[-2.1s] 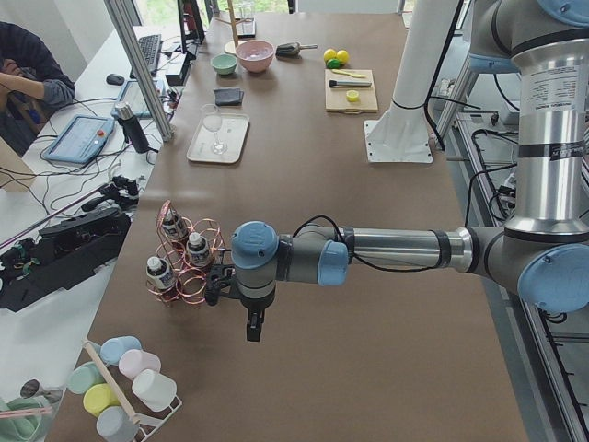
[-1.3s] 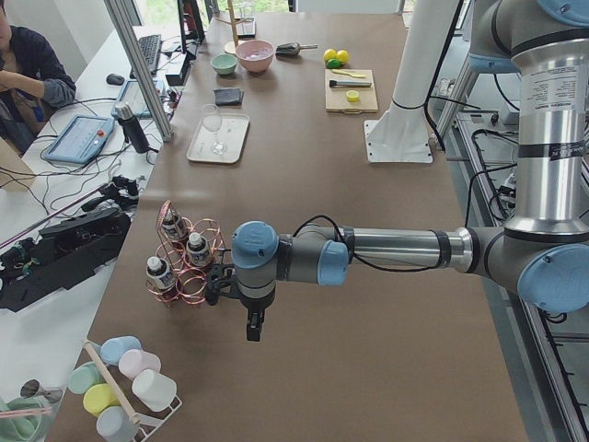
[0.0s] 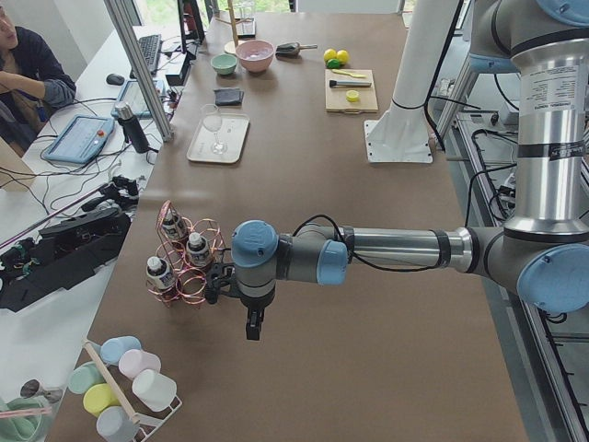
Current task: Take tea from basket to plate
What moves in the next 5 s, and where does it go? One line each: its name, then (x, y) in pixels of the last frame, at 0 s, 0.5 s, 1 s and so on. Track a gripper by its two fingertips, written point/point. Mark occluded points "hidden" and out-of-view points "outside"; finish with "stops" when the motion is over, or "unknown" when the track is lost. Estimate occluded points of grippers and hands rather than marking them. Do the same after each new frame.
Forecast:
robot's left gripper: (256, 333)/(261, 299) (256, 334)/(262, 300) (258, 335)/(264, 301) (259, 335)/(264, 301) (259, 335)/(264, 301) (251, 329)/(259, 296) (246, 325)/(256, 292) (233, 308)/(254, 280) (213, 278)/(244, 262) (185, 246)/(221, 237) (151, 225)/(187, 222)

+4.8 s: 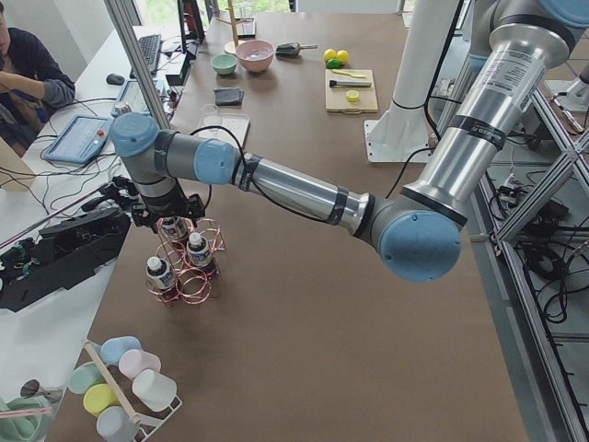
copper wire basket: (187, 260) (187, 260) (187, 260) (187, 260) (187, 260) (190, 254) (211, 224) (231, 193) (252, 171) (273, 153) (288, 141)
white-capped tea bottle: (176, 229) (176, 229) (176, 229) (176, 229) (176, 229) (179, 224) (198, 195) (217, 166) (239, 147) (261, 131) (275, 121)
white-capped tea bottle: (201, 253) (201, 253) (201, 253) (201, 253) (201, 253) (204, 248) (222, 217) (241, 187) (261, 166) (282, 148) (297, 136)
white-capped tea bottle: (162, 277) (162, 277) (162, 277) (162, 277) (162, 277) (166, 271) (187, 239) (209, 207) (232, 185) (255, 166) (272, 153)
robot's left gripper: (160, 232)/(196, 226) (145, 216)/(179, 215) (147, 214)/(179, 214) (153, 219)/(177, 219) (161, 222)/(169, 222) (161, 213)/(169, 214) (171, 187)/(179, 187) (202, 146)/(210, 147) (242, 117)/(249, 118) (269, 95)/(276, 96) (291, 85)/(298, 85)

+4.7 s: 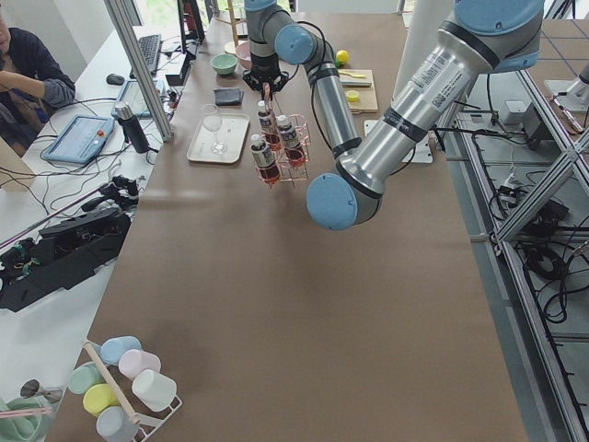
copper wire basket: (281, 146) (292, 138) (303, 130) (310, 125) (311, 129) stops
white-capped tea bottle: (269, 125) (279, 118) (290, 111) (297, 108) (298, 110) stops
white-capped tea bottle: (290, 141) (301, 133) (313, 125) (320, 120) stops
white-capped tea bottle: (264, 158) (277, 150) (290, 142) (299, 137) (300, 139) stops
robot's left gripper: (278, 90)/(284, 90) (297, 84)/(303, 83) (305, 80)/(311, 80) (305, 82)/(311, 82) (303, 84)/(309, 84) stops
robot's right gripper: (290, 9)/(289, 1) (290, 10)/(289, 2) (288, 15)/(286, 7) (284, 25)/(280, 16) (262, 35)/(259, 27) (254, 39)/(246, 34) (264, 58)/(253, 53) (282, 73)/(270, 67) (291, 84)/(278, 76) (296, 92)/(283, 84) (299, 98)/(287, 90)

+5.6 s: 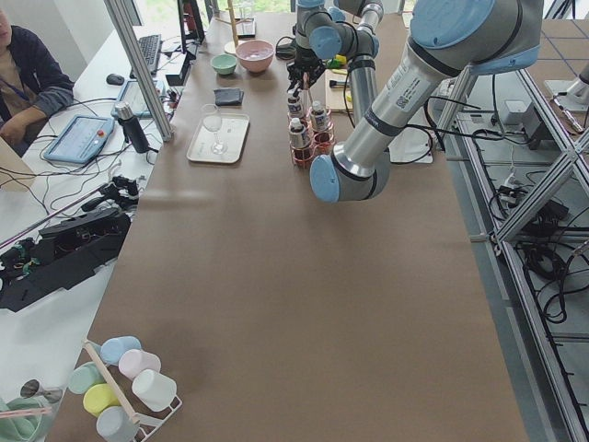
copper wire basket: (311, 133) (311, 133) (311, 133) (311, 133) (311, 133) (311, 133) (311, 133) (305, 133) (295, 133) (285, 133) (265, 144)
white-capped tea bottle: (296, 112) (295, 106) (293, 100) (276, 79) (256, 62) (236, 67) (226, 87) (221, 98) (221, 102) (220, 107) (220, 108)
white-capped tea bottle: (320, 124) (320, 124) (320, 123) (320, 124) (320, 124) (320, 124) (321, 125) (315, 126) (305, 126) (295, 127) (275, 138)
white-capped tea bottle: (300, 142) (300, 142) (301, 142) (300, 142) (299, 142) (299, 142) (300, 142) (294, 142) (283, 143) (273, 144) (251, 159)
robot's left gripper: (302, 88)/(308, 88) (302, 88)/(307, 88) (301, 88)/(307, 88) (301, 87)/(307, 87) (301, 88)/(306, 88) (300, 90)/(306, 90) (300, 91)/(306, 91) (300, 93)/(305, 93) (293, 91)/(299, 91) (277, 89)/(283, 89) (252, 98)/(258, 99)
robot's right gripper: (291, 96)/(286, 93) (289, 92)/(284, 89) (287, 79)/(282, 76) (275, 52)/(271, 49) (244, 37)/(240, 34) (217, 50)/(214, 46) (216, 69)/(213, 65) (210, 80)/(207, 75) (211, 86)/(208, 81) stops

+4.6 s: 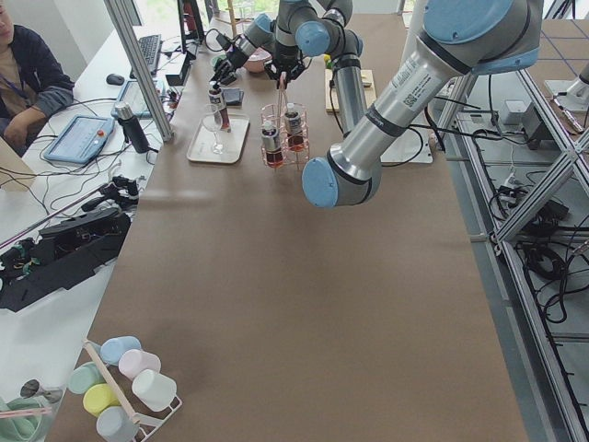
copper wire basket: (284, 133) (263, 145) (236, 169) (206, 200) (175, 231) (174, 243) (177, 249) stops
white-capped tea bottle: (294, 127) (273, 139) (246, 163) (217, 194) (187, 224) (184, 236) (187, 243) stops
white-capped tea bottle: (271, 145) (249, 160) (219, 186) (185, 217) (152, 248) (149, 261) (151, 266) stops
robot's left gripper: (275, 89)/(281, 90) (248, 99)/(254, 100) (211, 115)/(218, 116) (176, 148)/(184, 149) (159, 181)/(168, 181) (149, 202)/(158, 202) (146, 211)/(154, 211) (147, 213)/(155, 214) (146, 213)/(154, 214) (145, 212)/(156, 213) (131, 209)/(163, 210)
robot's right gripper: (211, 87)/(209, 83) (214, 88)/(208, 78) (214, 72)/(207, 59) (212, 23)/(209, 11) (240, 8)/outside (268, 7)/outside (283, 8)/(282, 0) (284, 16)/(283, 9) stops

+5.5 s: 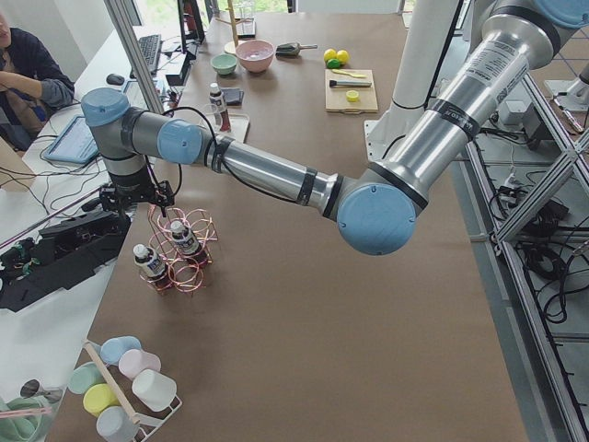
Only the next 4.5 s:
robot's left gripper: (128, 223)/(165, 218) (148, 259)/(177, 237) (187, 285)/(199, 255) (218, 300)/(224, 268) (241, 323)/(244, 288) (251, 334)/(253, 299) (252, 336)/(253, 301) stops

